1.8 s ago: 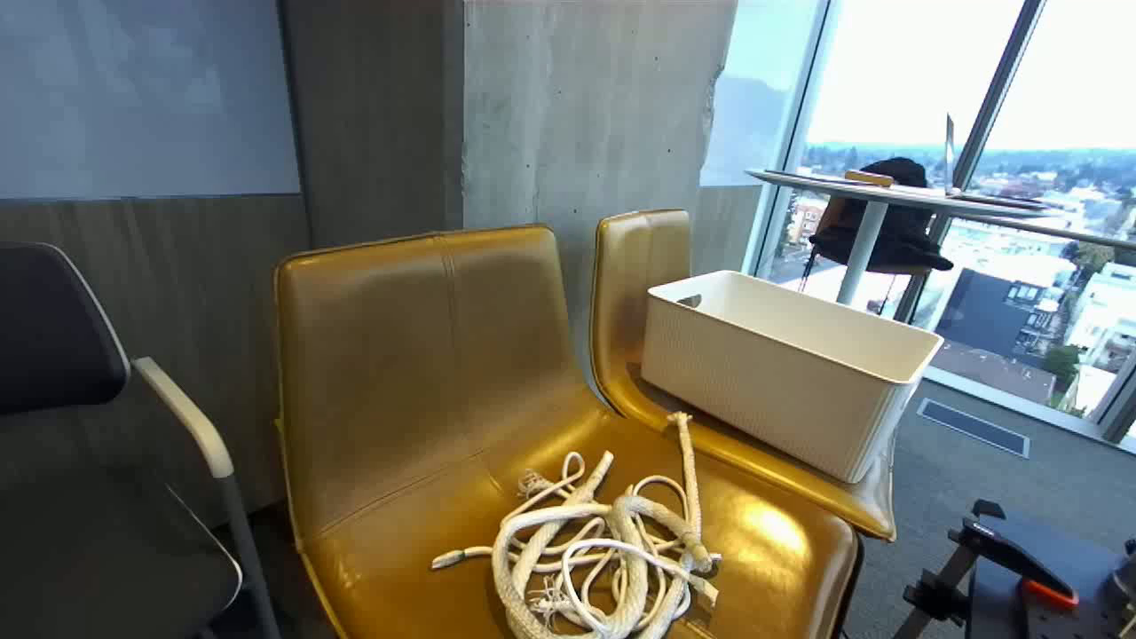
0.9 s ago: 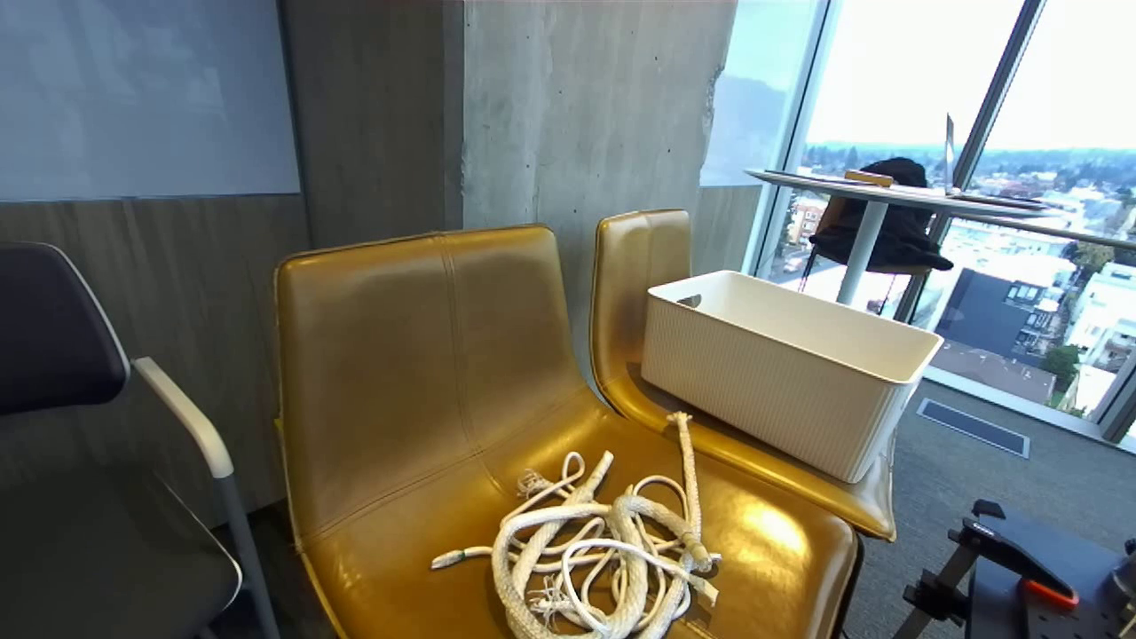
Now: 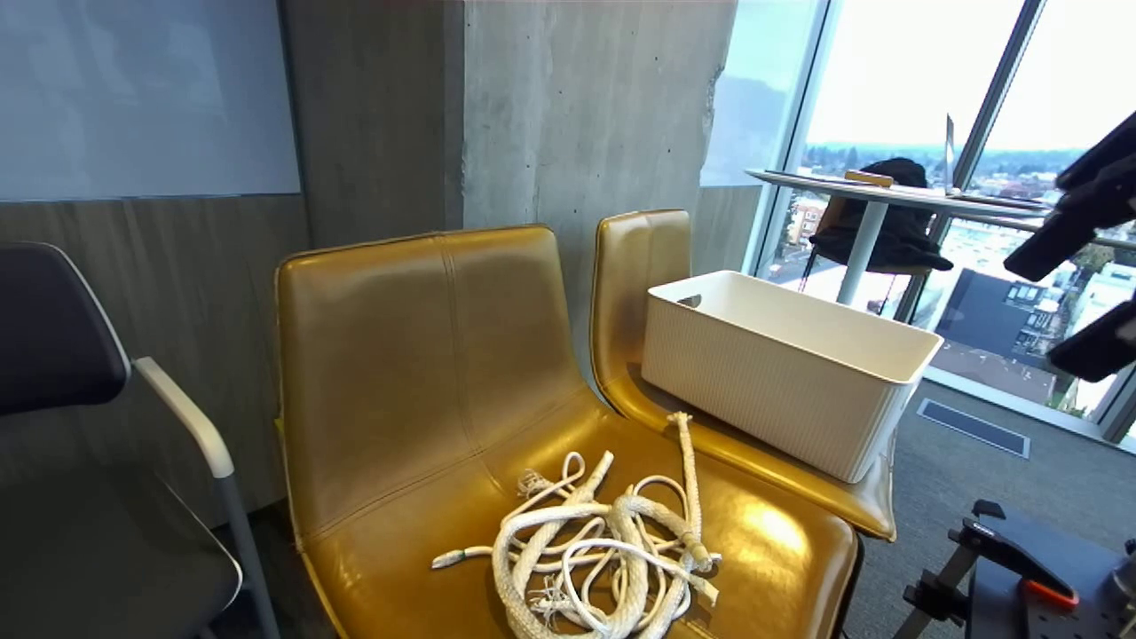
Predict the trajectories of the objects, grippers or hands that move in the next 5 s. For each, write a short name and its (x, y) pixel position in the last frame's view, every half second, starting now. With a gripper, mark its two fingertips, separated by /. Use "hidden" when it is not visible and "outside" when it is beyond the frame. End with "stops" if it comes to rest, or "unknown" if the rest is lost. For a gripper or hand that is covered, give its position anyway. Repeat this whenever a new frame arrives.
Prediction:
thick white rope: (595, 564) (595, 564) (595, 564) (595, 564) (595, 564) (595, 564) (595, 564) (595, 565) (609, 527) (647, 426) (721, 284)
thick white rope: (625, 541) (625, 541) (625, 541) (625, 541) (625, 541) (625, 541) (625, 541) (623, 547) (634, 518) (666, 426) (731, 285)
gripper: (1023, 272)/(1068, 360) (807, 323)/(839, 418) (674, 423)/(702, 523) (621, 485)/(657, 581) (608, 521)/(665, 612) (589, 590)/outside (602, 608)/outside (617, 631)/outside (648, 623)/(648, 623) (666, 392)/(666, 392) (713, 167)/(713, 167)

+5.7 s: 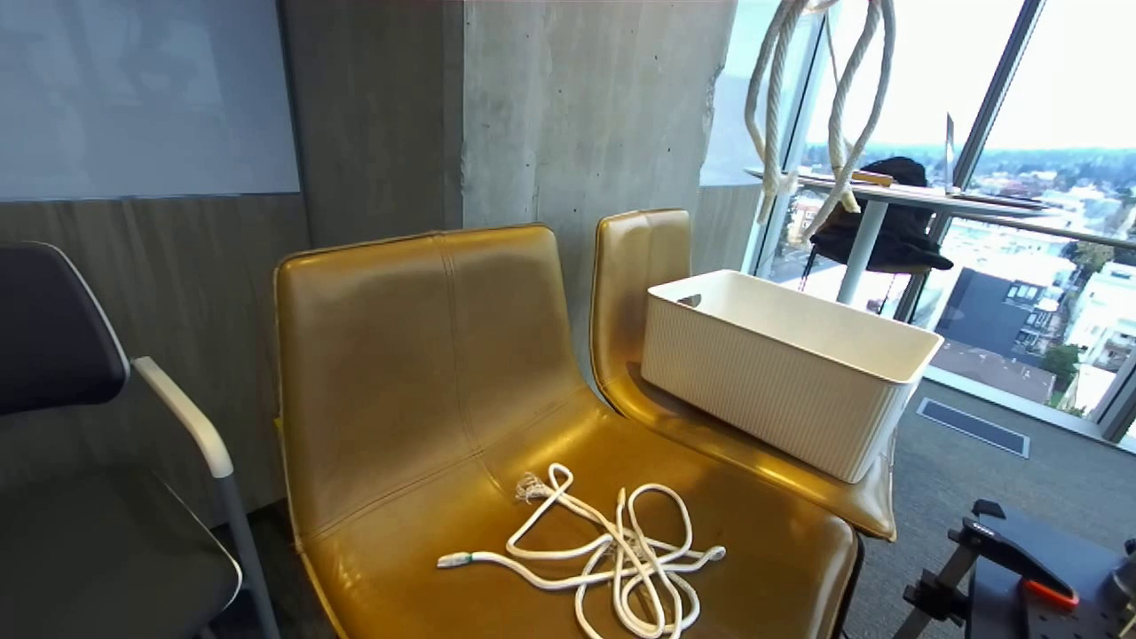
thick white rope: (820, 94) (819, 157) (819, 219) (818, 261) hidden hidden hidden hidden hidden hidden hidden
thick white rope: (818, 98) (820, 160) (821, 223) (822, 264) hidden hidden hidden hidden hidden hidden hidden
gripper: outside (870, 102)/(870, 102) (848, 188)/(848, 188) (833, 189)/(833, 202) (810, 177)/(813, 208) (746, 268)/(762, 319) (697, 406)/(724, 484) (644, 493)/(665, 578) (613, 551)/(625, 633) (608, 573)/outside (614, 590)/(618, 612)

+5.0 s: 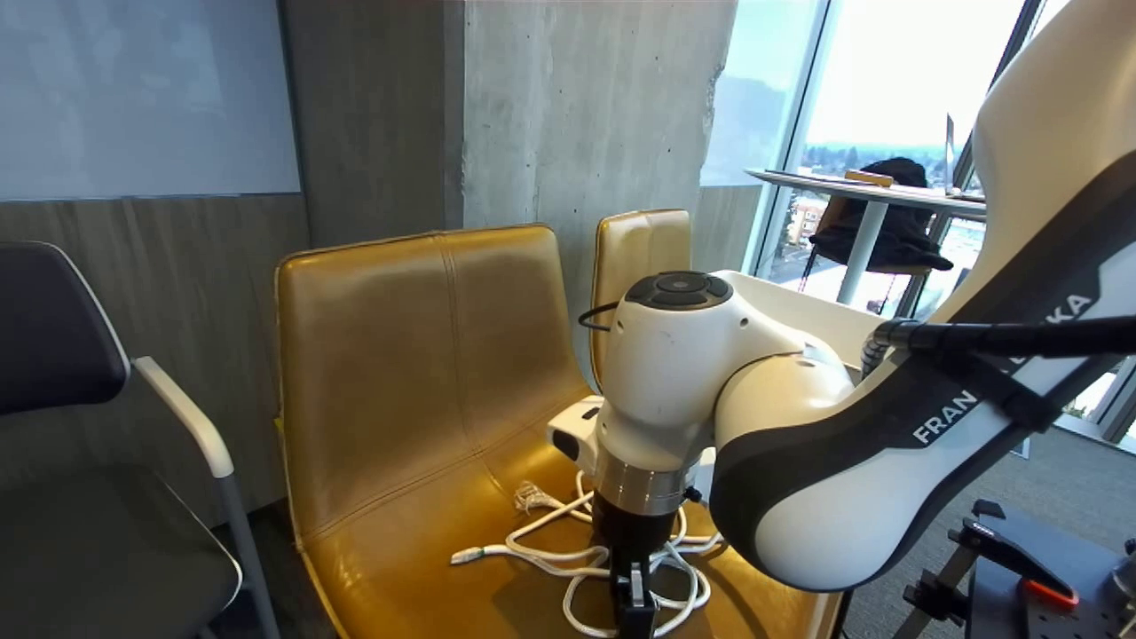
long thin white cord: (605, 575) (634, 478) (662, 381) (704, 261) (789, 131) (848, 159) (840, 236) (821, 263) (764, 248) (739, 244) (784, 258)
short frayed white cord: (612, 525) (627, 515) (642, 504) (653, 493) stops
gripper: (614, 590)/(618, 612) (650, 512)/(650, 512) (667, 342)/(667, 342) (722, 136)/(722, 136) outside (864, 57)/(864, 57) (856, 174)/(856, 174) (836, 234)/(836, 234) (753, 179)/(753, 179) (739, 178)/(739, 178) (821, 200)/(821, 200)

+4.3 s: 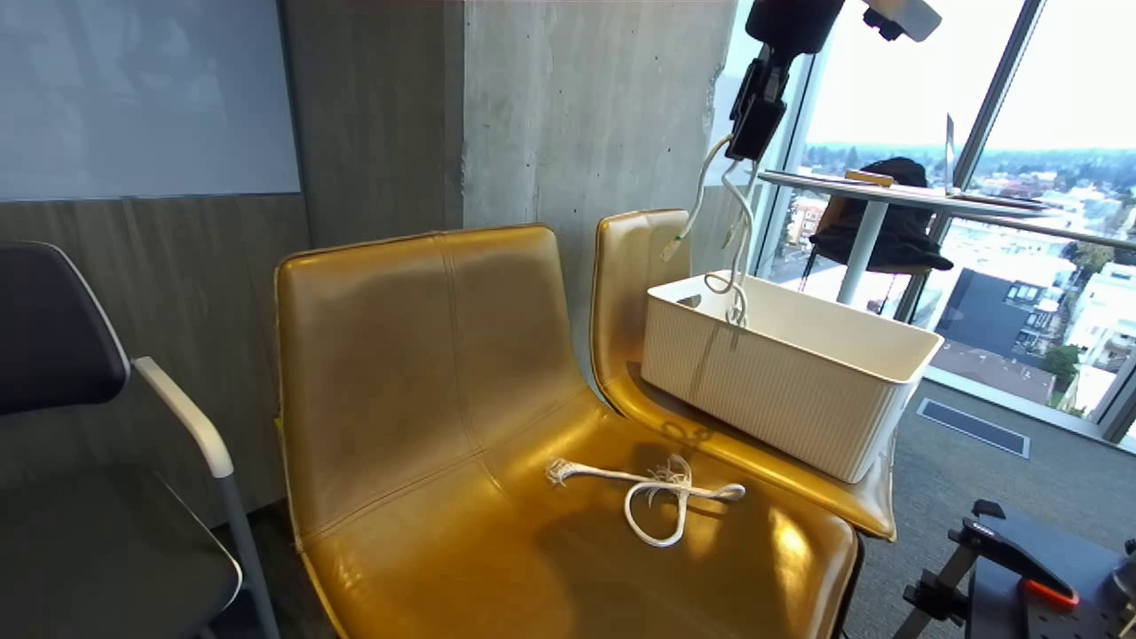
long thin white cord: (724, 240) (769, 254) (814, 268) hidden hidden hidden hidden hidden hidden hidden hidden
short frayed white cord: (653, 493) (653, 493) (653, 493) (653, 493) (653, 493) (653, 493) (653, 493) (653, 493) (645, 492) (655, 452) (668, 406)
gripper: (730, 170)/(730, 170) (794, 199)/(794, 199) (838, 205)/(837, 208) (827, 204)/(825, 222) (761, 269)/(772, 313) (733, 376)/(757, 441) (704, 423)/(725, 488) (680, 454)/(695, 515) (666, 475)/(678, 523) (669, 482)/(673, 496) (675, 425)/(676, 430)

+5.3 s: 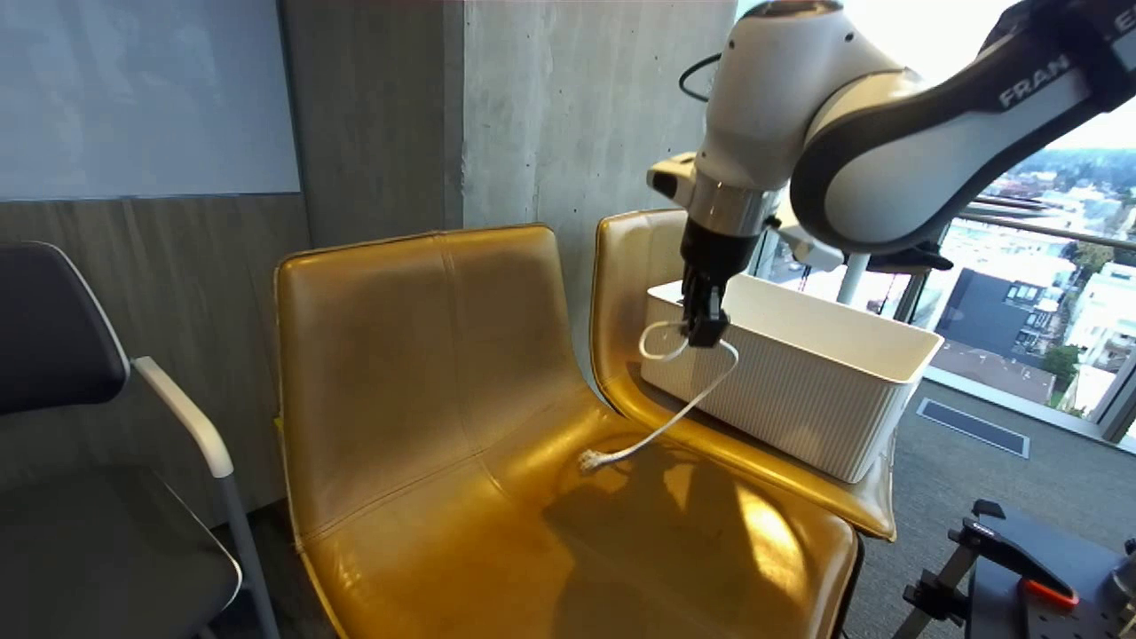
short frayed white cord: (675, 382) (741, 218) (789, 191) (823, 237) (785, 305) (735, 332) hidden hidden hidden hidden hidden
gripper: (689, 333)/(690, 338) (745, 144)/(745, 148) (836, 87)/(836, 91) (827, 195)/(827, 198) (776, 290)/(777, 294) (723, 327)/(724, 331) (814, 284)/(815, 287) (828, 274)/(831, 289) (822, 269)/(827, 302) (795, 320)/(800, 356) (759, 356)/(766, 391)

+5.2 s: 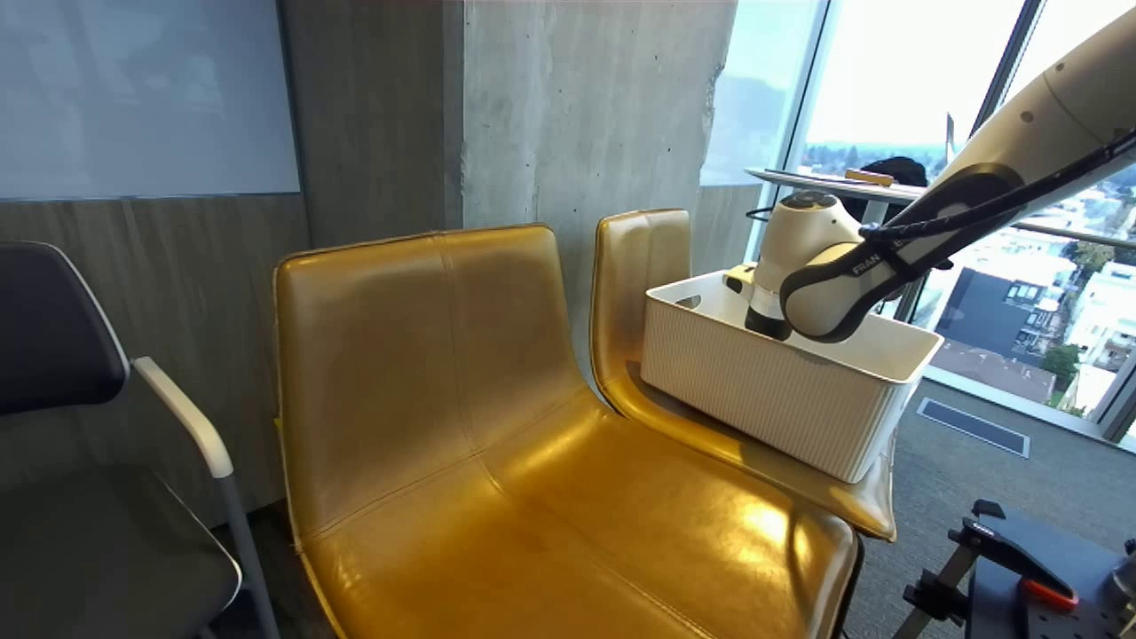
thick white rope: hidden hidden hidden hidden (756, 360) (742, 314) (705, 214) (614, 124) (435, 151) (306, 204) (266, 249)
long thin white cord: hidden hidden hidden hidden hidden (760, 311) (743, 275) (703, 216) (638, 219) (572, 227) (533, 234)
gripper: (751, 359)/(757, 394) (734, 360)/(743, 395) (738, 365)/(744, 391) (751, 377)/(753, 382) (767, 369)/(767, 369) (761, 279)/(761, 279) (733, 147)/(733, 147) outside outside outside outside

